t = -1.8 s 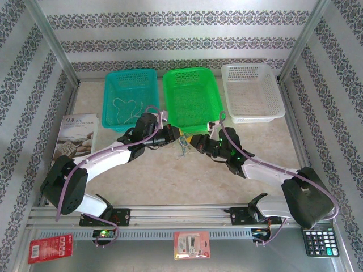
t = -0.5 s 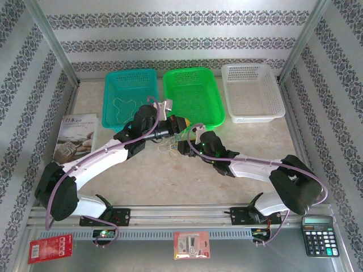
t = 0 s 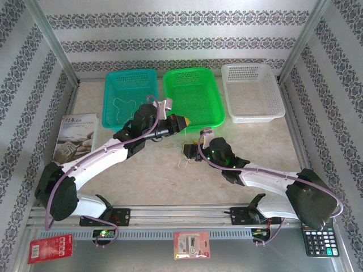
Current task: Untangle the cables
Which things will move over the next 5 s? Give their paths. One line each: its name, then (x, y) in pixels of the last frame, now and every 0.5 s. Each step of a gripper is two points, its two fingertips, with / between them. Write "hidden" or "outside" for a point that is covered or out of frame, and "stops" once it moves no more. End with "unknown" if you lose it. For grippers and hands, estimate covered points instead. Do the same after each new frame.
white cable: (185, 144) (185, 142) (185, 129) (184, 116) (175, 97) (155, 72) (131, 73) (125, 88) (132, 102) (136, 111) (136, 111)
yellow cable: (188, 154) (185, 152) (187, 155) (190, 158) (191, 160) stops
robot's left gripper: (188, 122)/(189, 122) (189, 122)/(189, 122) (194, 101)/(194, 101) (183, 69)/(183, 69) (142, 30)/(142, 30) (118, 15)/(118, 15) (116, 28)/(116, 28) (119, 53)/(119, 53) (108, 57)/(128, 51) (117, 83)/(133, 78) (146, 118)/(162, 116)
robot's right gripper: (184, 145)/(193, 143) (179, 139)/(186, 137) (183, 143)/(185, 142) (186, 149)/(189, 148) (186, 151)/(191, 151) (186, 152)/(192, 152) (185, 150)/(192, 150) (187, 148)/(195, 148) (193, 144)/(202, 145) (197, 144)/(207, 145) (205, 138)/(214, 141)

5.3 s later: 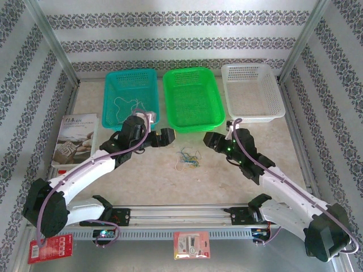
yellow cable: (192, 162) (191, 160) (190, 158) (189, 156) (187, 145) (184, 138) (182, 129) (181, 119) (182, 110) (192, 105) (194, 106)
yellow cable: (190, 161) (189, 160) (188, 159) (188, 158) (187, 153) (183, 153) (182, 156) (180, 159) stops
tangled multicoloured cable bundle: (188, 159) (187, 159) (187, 158) (187, 158) (187, 154) (183, 155) (181, 156) stops
robot's left gripper: (158, 134)/(174, 133) (154, 136)/(171, 134) (154, 136)/(171, 133) (155, 136)/(171, 134) (157, 135)/(172, 136) (165, 134)/(179, 139) (173, 138)/(185, 141) (173, 146)/(180, 148) (171, 144)/(180, 147) (160, 121)/(177, 126) (154, 118)/(172, 121)
robot's right gripper: (205, 135)/(213, 138) (193, 148)/(201, 148) (193, 149)/(198, 150) (191, 139)/(191, 139) (188, 119)/(188, 119) (184, 114)/(184, 114) (181, 109)/(181, 109) (180, 99)/(181, 99) (189, 88)/(189, 88) (205, 82)/(205, 82) (199, 85)/(199, 85)

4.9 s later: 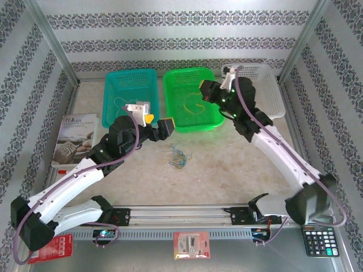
yellow cable: (194, 105) (192, 110) (190, 116) (189, 119) stops
robot's left gripper: (154, 116)/(172, 120) (154, 125)/(172, 127) (155, 127)/(173, 128) (150, 135)/(168, 134) (150, 137)/(168, 135) (153, 137)/(170, 135) (154, 137)/(171, 134) (154, 138)/(172, 135) (152, 139)/(170, 136) (157, 146)/(174, 144) (161, 151)/(175, 150)
robot's right gripper: (202, 83)/(202, 83) (193, 92)/(193, 92) (189, 90)/(197, 92) (181, 146)/(189, 145) (184, 161)/(192, 160) (181, 160)/(188, 159) (186, 158)/(186, 158) (190, 155)/(195, 154) (176, 157)/(186, 155) (187, 158)/(189, 158) (190, 158)/(192, 158)

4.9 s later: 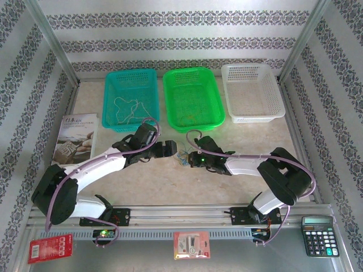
yellow cable: (183, 158) (183, 159) (182, 158) (184, 153) (183, 152) (184, 151) (185, 153) (185, 153) (185, 151) stops
tangled multicoloured cable bundle: (183, 156) (183, 157) (183, 156) (185, 153) (183, 152) (184, 151) (184, 152) (185, 152) (185, 151) stops
robot's left gripper: (160, 150)/(175, 149) (165, 153)/(177, 150) (165, 153)/(178, 150) (165, 152)/(177, 150) (169, 149)/(179, 146) (163, 144)/(171, 140) (170, 139)/(177, 135) (174, 144)/(180, 141) (174, 144)/(179, 141) (174, 146)/(178, 144) (175, 145)/(177, 144)
robot's right gripper: (190, 158)/(191, 158) (189, 157)/(195, 158) (186, 156)/(190, 156) (190, 150)/(190, 150) (188, 150)/(188, 150) (189, 150)/(189, 150) (190, 151)/(190, 151) (190, 150)/(190, 150) (189, 149)/(190, 149) stops

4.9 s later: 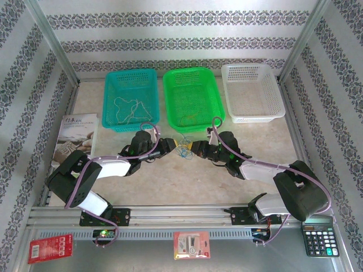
yellow cable: (184, 148) (185, 151) (183, 154) (178, 152) (178, 152) (178, 152) (178, 153) (178, 153) (176, 158) (179, 158) (180, 151)
tangled multicoloured cable bundle: (184, 148) (185, 150) (183, 153) (178, 150) (179, 151) (179, 151) (179, 152) (179, 153) (177, 162) (181, 164) (181, 160)
robot's left gripper: (175, 145)/(177, 144) (175, 141)/(176, 141) (172, 135)/(172, 135) (172, 135)/(173, 135) (173, 135)/(173, 135) (173, 135)/(173, 135) (173, 135)/(173, 135) (173, 135)/(173, 135) (164, 135)/(173, 132) (157, 140)/(168, 140) (162, 147)/(172, 149)
robot's right gripper: (189, 146)/(189, 146) (190, 149)/(190, 149) (189, 153)/(194, 156) (190, 147)/(196, 148) (174, 146)/(183, 144) (172, 149)/(180, 147) (176, 150)/(183, 148) (171, 149)/(175, 148) (176, 147)/(176, 147) (181, 141)/(181, 141) (179, 137)/(179, 137)

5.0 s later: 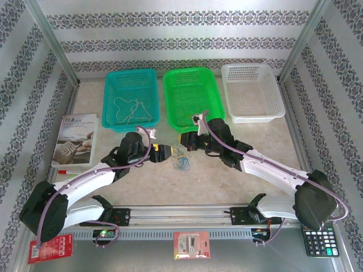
yellow cable: (180, 151) (179, 145) (178, 138) (177, 131) (189, 101) (191, 108) (188, 113) stops
tangled multicoloured cable bundle: (181, 160) (180, 158) (180, 156) (179, 154) stops
robot's left gripper: (162, 147)/(172, 149) (173, 148)/(180, 150) (174, 142)/(182, 145) (176, 145)/(180, 146) (172, 153)/(175, 154) (165, 140)/(174, 142) (160, 140)/(174, 140) (161, 140)/(177, 141) (155, 141)/(172, 141) stops
robot's right gripper: (179, 137)/(179, 137) (176, 132)/(176, 132) (173, 130)/(173, 130) (170, 124)/(170, 124) (182, 94)/(183, 94) (187, 91)/(188, 91) (184, 93)/(192, 97) (185, 130)/(193, 131) (182, 141)/(190, 142) (172, 146)/(178, 147) (181, 144)/(187, 145)

